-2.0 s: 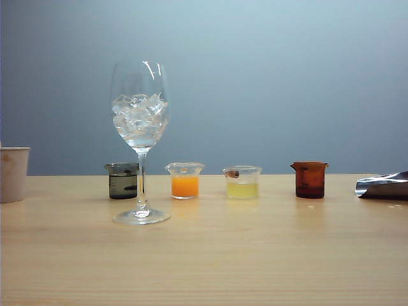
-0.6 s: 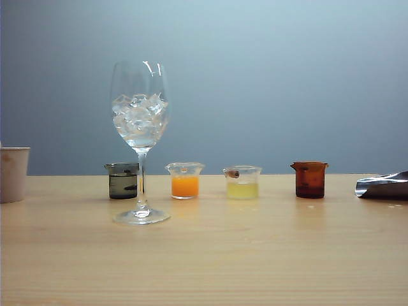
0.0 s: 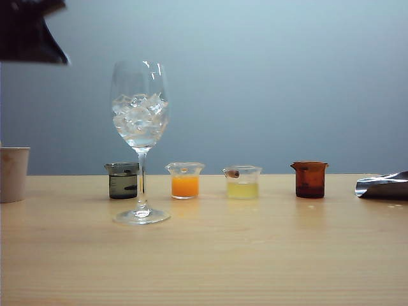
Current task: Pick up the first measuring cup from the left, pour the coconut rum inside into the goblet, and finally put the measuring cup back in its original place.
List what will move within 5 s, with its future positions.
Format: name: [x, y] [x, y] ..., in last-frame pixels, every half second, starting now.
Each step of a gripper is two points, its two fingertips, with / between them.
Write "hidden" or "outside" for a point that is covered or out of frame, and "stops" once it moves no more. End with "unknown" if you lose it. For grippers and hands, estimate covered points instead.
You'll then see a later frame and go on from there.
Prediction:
smoky gray glass measuring cup: [122, 180] [122, 180] [122, 180] [122, 180] [122, 180] [122, 180] [122, 180] [122, 180] [121, 180] [121, 175] [110, 148]
robot's left gripper: [65, 62]/[68, 61] [86, 115]/[88, 115] [95, 157]/[97, 157] [110, 183]/[115, 183] [93, 181]/[132, 180] [100, 184]/[139, 181] [110, 181]/[147, 177] [110, 185]/[147, 181] [121, 182]/[142, 180] [121, 181]/[142, 178] [108, 152]/[130, 152]

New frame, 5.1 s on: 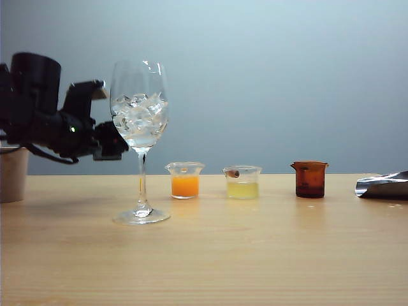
smoky gray glass measuring cup: [108, 142] [101, 102] [89, 62] [81, 58] [90, 53] [95, 52] [104, 50] [105, 46] [113, 39] [114, 35] [117, 28]
robot's left gripper: [106, 146]/[127, 146] [99, 112]/[120, 111] [87, 68]/[109, 66] [84, 65]/[105, 65] [97, 59]/[114, 60] [100, 59]/[115, 63] [112, 54]/[125, 61] [112, 48]/[122, 61] [126, 39]/[133, 58] [124, 35]/[130, 57] [128, 27]/[132, 52]

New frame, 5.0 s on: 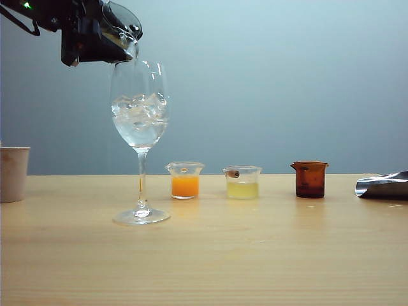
smoky gray glass measuring cup: [117, 29] [119, 23] [122, 21] [124, 19] [123, 16] [123, 13] [123, 12] [123, 8] stops
robot's left gripper: [129, 29]/[132, 53] [132, 18]/[135, 45] [135, 17]/[136, 45] [136, 16]/[137, 45] [136, 10]/[136, 40] [135, 7]/[136, 37] [135, 7]/[136, 37] [135, 5]/[136, 35] outside/[136, 27] outside/[135, 31] outside/[135, 32]

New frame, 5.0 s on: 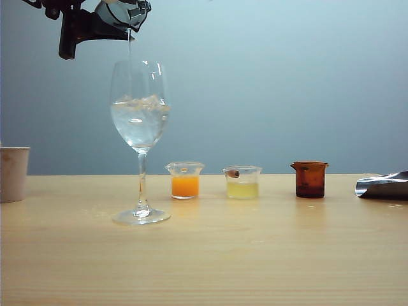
smoky gray glass measuring cup: [120, 9] [122, 11] [123, 10] [123, 13] [124, 16] [101, 26] [106, 67] [111, 113] [114, 141] [116, 164] [116, 177]
robot's left gripper: outside/[135, 32] [137, 1]/[135, 34] outside/[137, 33] [135, 4]/[140, 30] [132, 10]/[144, 24] [105, 24]/[123, 32] [112, 68]/[130, 72] [115, 115]/[133, 117] [117, 148]/[135, 149] [119, 171]/[137, 171] [120, 174]/[137, 177]
robot's right gripper: outside outside outside outside outside outside outside [197, 25]/[197, 25] [188, 22]/[188, 22] [180, 41]/[180, 41] [178, 42]/[178, 42]

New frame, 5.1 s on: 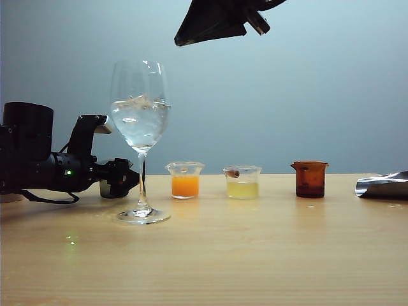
robot's left gripper: [115, 173]/[143, 178] [119, 175]/[146, 175] [87, 188]/[116, 186] [97, 160]/[100, 159] [30, 48]/[33, 46] outside outside outside outside outside outside
robot's right gripper: [177, 41]/[177, 41] [181, 43]/[181, 43] [189, 35]/[189, 35] [196, 15]/[196, 15] [260, 7]/[260, 7] [347, 22]/[347, 22] [374, 79]/[374, 79] [399, 103]/[399, 103] [400, 107]/[400, 107] outside outside

